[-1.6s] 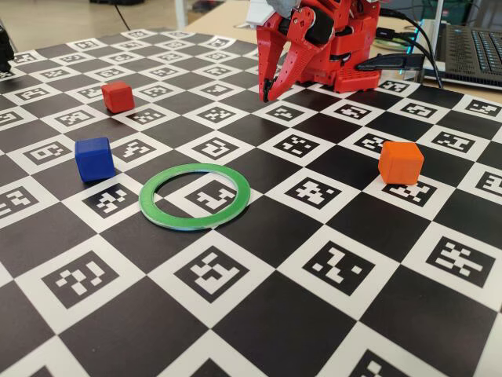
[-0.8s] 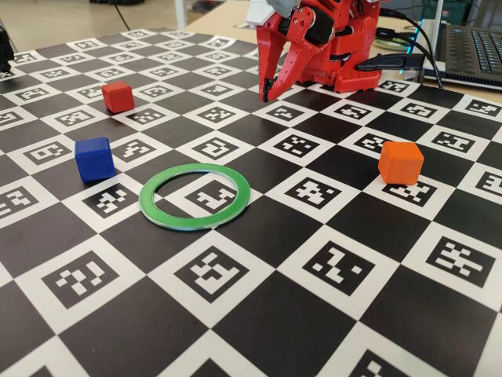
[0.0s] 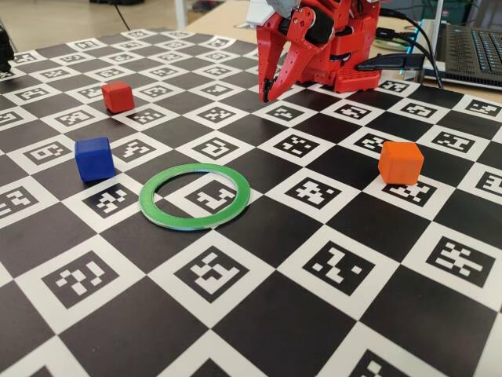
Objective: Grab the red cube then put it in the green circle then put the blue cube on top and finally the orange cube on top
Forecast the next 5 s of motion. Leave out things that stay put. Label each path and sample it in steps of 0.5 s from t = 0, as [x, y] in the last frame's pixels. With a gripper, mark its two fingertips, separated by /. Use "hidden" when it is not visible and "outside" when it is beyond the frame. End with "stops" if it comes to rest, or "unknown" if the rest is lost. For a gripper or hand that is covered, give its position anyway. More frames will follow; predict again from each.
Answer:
red robot gripper: [268, 101]/[263, 99] [268, 101]/[263, 99] [268, 101]/[263, 99] [268, 101]/[263, 99] [268, 101]/[263, 99] [271, 97]/[265, 96] [278, 90]/[272, 90] outside outside outside outside

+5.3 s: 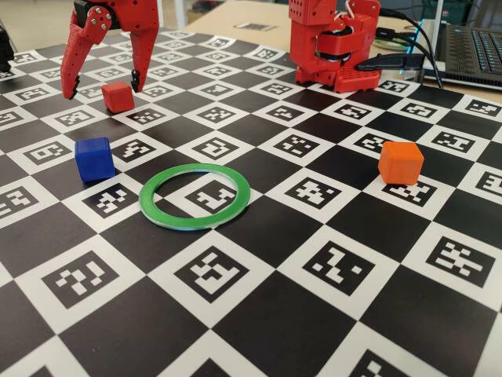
red cube: [118, 97] [118, 97] [118, 97] [121, 97] [127, 75] [169, 68] [219, 65] [222, 134] [210, 164] [204, 172] [198, 177]
red robot gripper: [69, 98]/[137, 91] [69, 104]/[138, 98] [67, 105]/[139, 101] [98, 108]/[140, 101] [111, 89]/[145, 81] [148, 85]/[183, 74] [192, 86]/[230, 73] [195, 157]/[231, 139] [185, 188]/[220, 167] [178, 195]/[214, 173] [173, 199]/[208, 178]

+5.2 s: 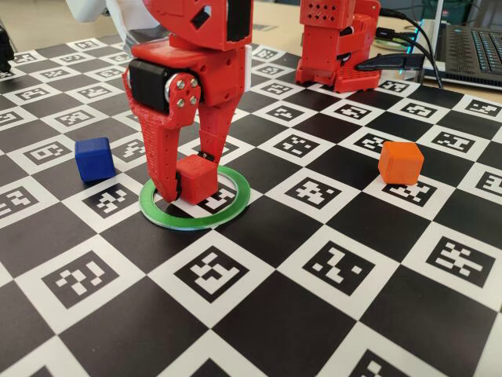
blue cube: [95, 159] [95, 159] [95, 159] [95, 159] [95, 159] [95, 159] [95, 159] [95, 159] [99, 159] [88, 110] [127, 48]
red robot gripper: [170, 201]/[206, 180] [166, 204]/[206, 181] [144, 187]/[205, 159] [75, 101]/[164, 94] [9, 95]/[114, 97] [39, 173]/[132, 156] [32, 172]/[129, 159] [19, 163]/[122, 164] [54, 167]/[124, 166] [61, 122]/[114, 121] [96, 64]/[151, 59]

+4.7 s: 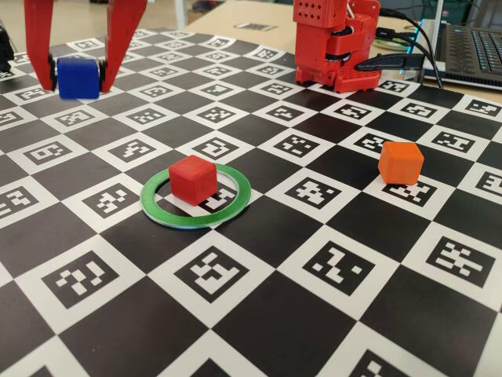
blue cube: [78, 78] [159, 28] [180, 81] [201, 133] [197, 141] [198, 145] [196, 147] stops
red robot gripper: [49, 90]/[105, 91] [127, 47]/[182, 38] [151, 101]/[197, 86] [174, 155]/[212, 135] [170, 163]/[208, 143] [172, 167]/[209, 147] [156, 173]/[211, 149] [143, 158]/[217, 133] [173, 81]/[248, 71] [247, 110]/[302, 96] [321, 140]/[357, 120]

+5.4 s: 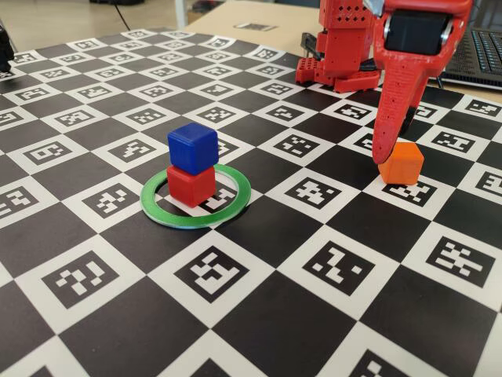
orange cube: [401, 163] [401, 163] [401, 163] [400, 162] [400, 162] [390, 135] [328, 69] [236, 41] [204, 76] [192, 103] [188, 108]
red robot gripper: [380, 163]/[401, 140] [381, 184]/[396, 153] [397, 198]/[396, 158] [407, 197]/[397, 160] [406, 189]/[398, 160] [396, 160]/[391, 134] [323, 92]/[335, 73] [215, 60]/[254, 48] [180, 95]/[224, 80] [156, 110]/[213, 100] [119, 84]/[209, 86]

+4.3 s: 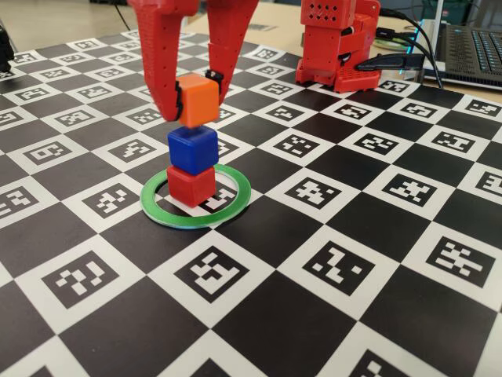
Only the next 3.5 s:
orange cube: [194, 101] [190, 106] [186, 111] stops
red robot gripper: [171, 120]/[214, 105] [134, 94]/[210, 91] [96, 68]/[206, 77] [116, 49]/[223, 52] [175, 36]/[253, 19] [219, 39]/[271, 15] [243, 65]/[270, 51] [267, 92]/[270, 88]

